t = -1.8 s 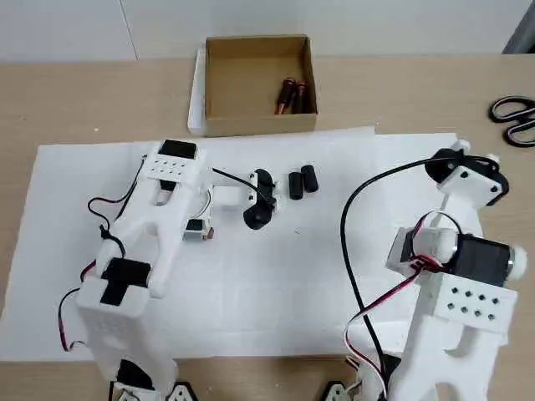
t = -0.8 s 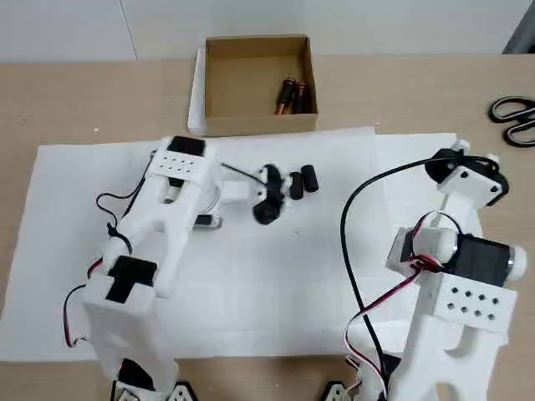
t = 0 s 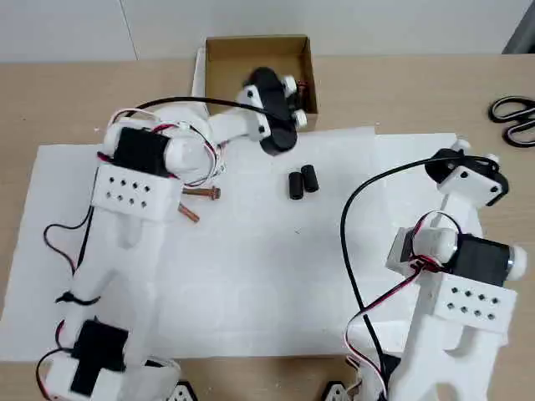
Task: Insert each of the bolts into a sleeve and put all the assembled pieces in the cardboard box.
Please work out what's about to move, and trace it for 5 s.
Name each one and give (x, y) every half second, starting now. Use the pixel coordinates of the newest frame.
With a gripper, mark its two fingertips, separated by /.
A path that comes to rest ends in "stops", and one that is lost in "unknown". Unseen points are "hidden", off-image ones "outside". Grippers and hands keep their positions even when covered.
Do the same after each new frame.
copper bolt: (203, 157) (169, 117) (155, 119) (183, 166) (226, 206) (238, 221) (250, 226) (264, 236) (264, 236) (267, 244) (272, 253)
black sleeve: hidden hidden (334, 230) (299, 247) (280, 261) (279, 267) (277, 270) (274, 272) (274, 272) (276, 269) (277, 266)
left gripper: (212, 145)/(216, 152) (168, 98)/(180, 100) (142, 99)/(160, 97) (163, 147)/(179, 142) (204, 188)/(222, 184) (219, 202)/(238, 201) (231, 206)/(250, 206) (246, 213)/(266, 216) (246, 213)/(267, 216) (248, 223)/(269, 229) (256, 234)/(274, 241)
right gripper: (419, 253)/(437, 259) (374, 241)/(393, 245) (322, 233)/(344, 232) (286, 250)/(309, 246) (266, 265)/(290, 259) (264, 271)/(290, 263) (262, 275)/(288, 265) (258, 277)/(285, 267) (258, 277)/(285, 266) (262, 276)/(287, 265) (263, 273)/(288, 263)

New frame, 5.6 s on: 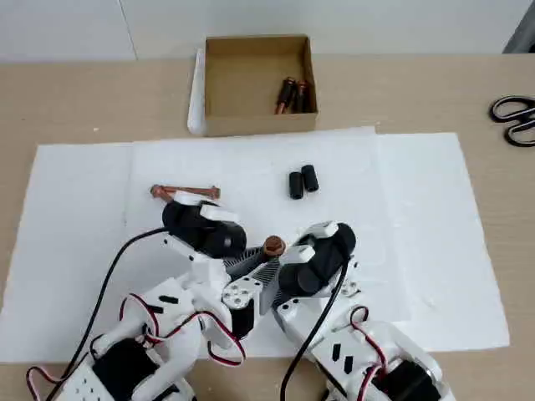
copper bolt: (278, 263) (280, 263) (282, 263) (284, 263) (293, 241) (316, 156) (293, 94) hidden hidden hidden hidden
black sleeve: (278, 261) (280, 261) (282, 261) (284, 261) (293, 239) (315, 153) (292, 91) hidden hidden hidden hidden
left gripper: (264, 248)/(281, 256) (258, 236)/(282, 247) (252, 225)/(283, 239) (247, 213)/(283, 231) (185, 128)/(225, 124) (143, 60)/(184, 48) (151, 79)/(191, 66) (153, 90)/(191, 79) (154, 99)/(192, 89) (155, 106)/(192, 96) (157, 112)/(193, 103)
right gripper: (265, 270)/(289, 260) (266, 270)/(291, 260) (267, 270)/(293, 259) (268, 270)/(294, 259) (283, 242)/(304, 236) (306, 158)/(325, 155) (283, 95)/(301, 94) (272, 100)/(288, 98) (267, 105)/(284, 102) (272, 107)/(292, 104) (277, 110)/(300, 106)

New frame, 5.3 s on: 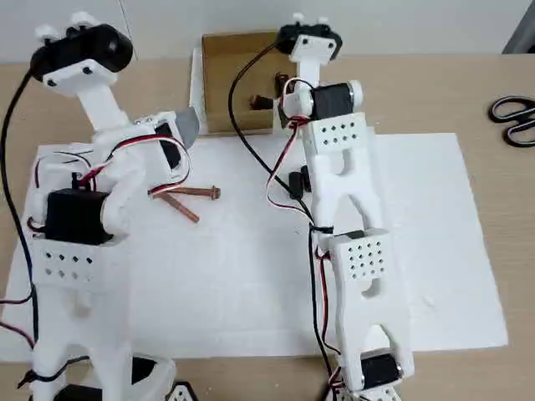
black sleeve: (296, 185) (296, 185) hidden hidden hidden (296, 185) (296, 185) (296, 185) (295, 182) (295, 180) (311, 189)
black sleeve: (309, 178) (309, 178) hidden hidden hidden hidden (323, 176) (324, 176) hidden hidden hidden
left gripper: (157, 116)/(193, 108) (154, 116)/(189, 105) (157, 145)/(190, 140) (158, 148)/(190, 143) (158, 151)/(190, 146) (159, 152)/(191, 148) (159, 152)/(191, 148) (159, 152)/(191, 147) (159, 150)/(191, 146) (159, 149)/(191, 145) (164, 153)/(193, 152)
right gripper: (280, 111)/(305, 108) (289, 125)/(314, 119) (252, 160)/(279, 150) (261, 161)/(290, 152) (270, 162)/(300, 154) (279, 170)/(309, 164) (284, 184)/(311, 178) (286, 184)/(306, 180) (285, 182)/(305, 178) (285, 179)/(303, 176) (301, 187)/(319, 185)

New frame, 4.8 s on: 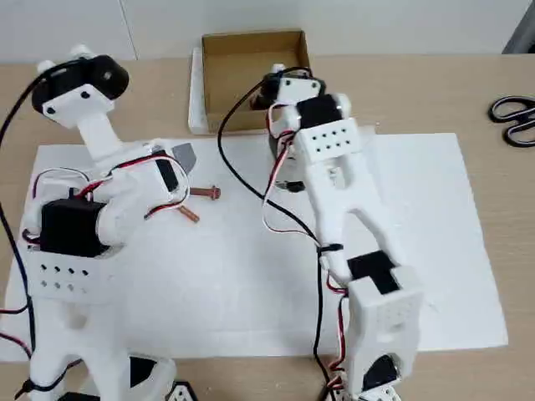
black sleeve: (294, 179) (335, 204) (377, 228) (404, 247) (403, 253) (402, 257) stops
left gripper: (159, 149)/(191, 144) (173, 159)/(196, 164) (186, 169)/(201, 184) (186, 177)/(192, 200) (189, 171)/(192, 194) (191, 167)/(193, 191) (196, 178)/(197, 203) (206, 178)/(206, 202) (208, 180)/(208, 203) (207, 182)/(207, 202) (205, 185)/(205, 201)
right gripper: (284, 178)/(303, 175) (326, 201)/(344, 200) (367, 224)/(386, 226) (394, 241)/(414, 245) (394, 247)/(413, 251) (393, 251)/(412, 256) stops

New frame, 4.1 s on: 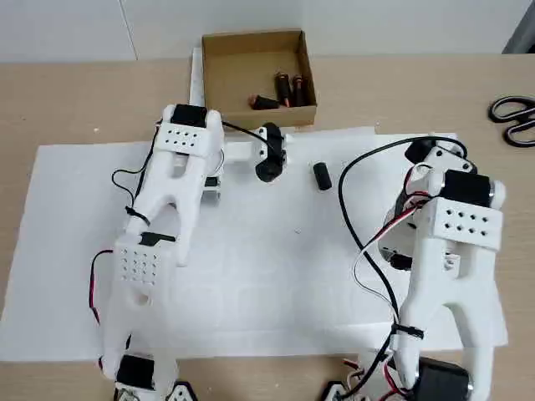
copper bolt: hidden hidden (191, 191) (193, 189) (194, 186) (195, 180) (191, 157) (183, 130) (176, 103) (179, 132) (183, 161)
left gripper: (208, 180)/(208, 203) (206, 183)/(206, 202) (205, 185)/(205, 200) (206, 185)/(206, 195) (209, 182)/(209, 191) (210, 176)/(210, 184) (207, 151)/(209, 159) (190, 111)/(198, 117) (174, 71)/(188, 75) (170, 105)/(186, 106) (166, 139)/(183, 136)
right gripper: (393, 251)/(412, 256) (393, 251)/(412, 256) (393, 251)/(412, 256) (397, 253)/(416, 257) (398, 253)/(417, 257) (398, 253)/(417, 257) (395, 251)/(415, 255) (382, 241)/(402, 243) (369, 231)/(389, 231) (339, 236)/(360, 234) (310, 241)/(331, 236)

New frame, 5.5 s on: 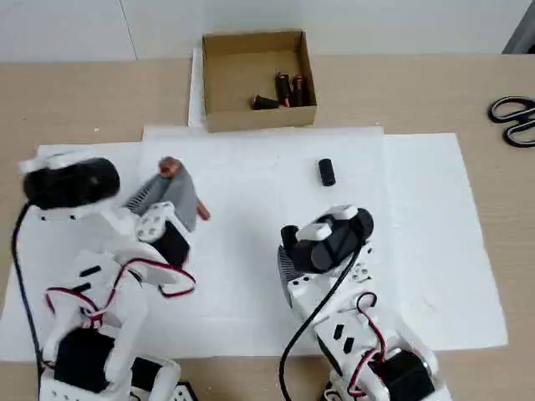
copper bolt: (186, 190) (222, 203) (233, 205) (241, 211) (247, 219) (260, 244) (262, 246) (270, 250) (272, 250) (278, 247) (296, 239)
black sleeve: (292, 241) (274, 241) (260, 251) (259, 249) (260, 248) (262, 248) (262, 247) (269, 246) (270, 246) (276, 243) (294, 235)
left gripper: (162, 173)/(181, 166) (200, 184)/(220, 180) (211, 185)/(231, 181) (221, 189)/(242, 187) (227, 198)/(248, 197) (244, 226)/(264, 231) (246, 228)/(267, 233) (252, 229)/(281, 244) (247, 221)/(285, 232) (219, 186)/(256, 194) (154, 125)/(193, 119)
right gripper: (280, 246)/(303, 239) (261, 246)/(285, 236) (248, 257)/(272, 243) (246, 254)/(271, 239) (247, 253)/(272, 238) (248, 254)/(273, 240) (250, 253)/(275, 238) (256, 251)/(281, 236) (259, 251)/(283, 235) (265, 248)/(289, 234) (280, 238)/(305, 231)

